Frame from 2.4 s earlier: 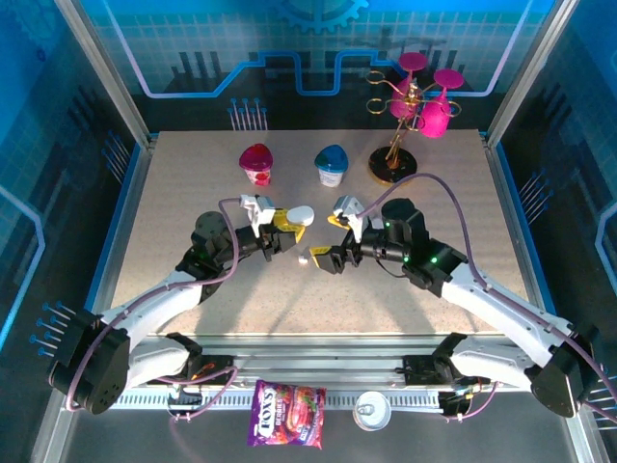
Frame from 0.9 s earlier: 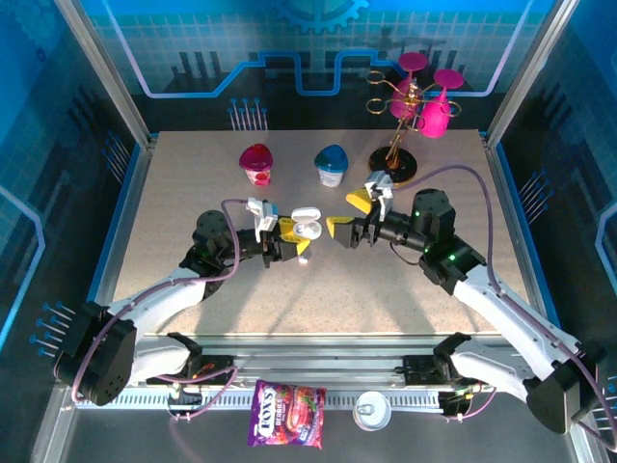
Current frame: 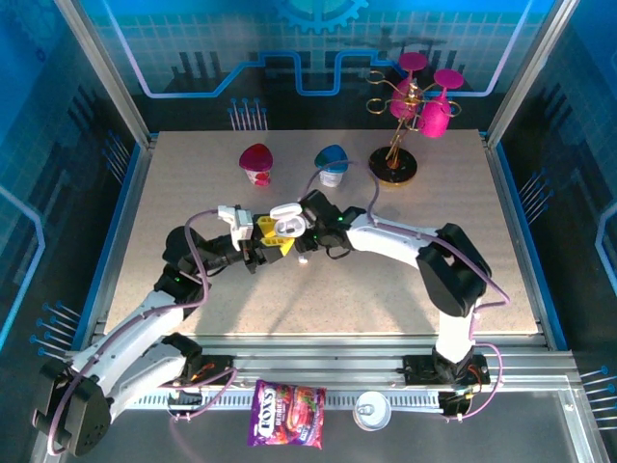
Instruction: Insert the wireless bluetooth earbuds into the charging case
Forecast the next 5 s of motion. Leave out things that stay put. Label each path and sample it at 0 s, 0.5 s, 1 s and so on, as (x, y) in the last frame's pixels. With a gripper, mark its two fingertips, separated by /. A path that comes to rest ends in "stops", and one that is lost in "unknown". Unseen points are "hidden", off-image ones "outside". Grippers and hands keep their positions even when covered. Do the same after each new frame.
white earbud charging case: (288, 222) (288, 223) (289, 223) (290, 223) (295, 221) (301, 220) (305, 223) stops
white wireless earbud: (303, 259) hidden hidden hidden hidden hidden (318, 223) (301, 228) stops
robot's left gripper: (289, 224)/(293, 236) (289, 225)/(292, 237) (289, 225)/(293, 237) (290, 225)/(293, 237) (293, 223)/(296, 234) (301, 223)/(304, 233) (306, 227)/(308, 237) stops
robot's right gripper: (301, 241)/(316, 236) (297, 256)/(306, 252) (298, 258)/(304, 254) (298, 258)/(303, 255) (328, 243)/(332, 242) (353, 217)/(356, 217) (318, 221)/(319, 219) (310, 220)/(312, 218) (311, 221)/(313, 218) (313, 220)/(319, 216) (316, 220)/(328, 211)

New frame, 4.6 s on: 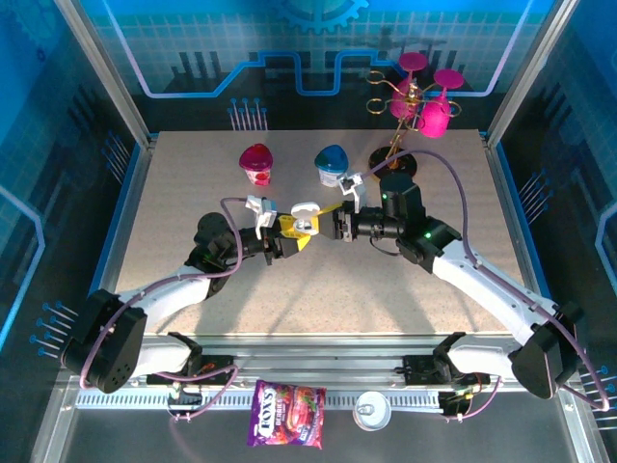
white earbud charging case: (306, 219) (308, 221) (310, 227) (312, 228) (313, 228) (314, 227) (321, 232) (332, 240) (337, 241) stops
robot's left gripper: (307, 225)/(309, 235) (308, 226)/(311, 236) (310, 228)/(313, 240) (312, 229)/(314, 240) (312, 226)/(315, 237) (311, 220)/(316, 238) (302, 221)/(314, 252) (291, 234)/(306, 265) (283, 237)/(301, 264) (225, 214)/(258, 224) (202, 216)/(234, 217)
robot's right gripper: (313, 220)/(320, 215) (317, 220)/(331, 209) (314, 200)/(334, 196) (323, 218)/(341, 217) (321, 220)/(326, 228) (320, 219)/(321, 222) (330, 220)/(331, 223) (340, 235)/(343, 238) (341, 230)/(358, 237) (380, 211)/(414, 209) (401, 225)/(433, 222)

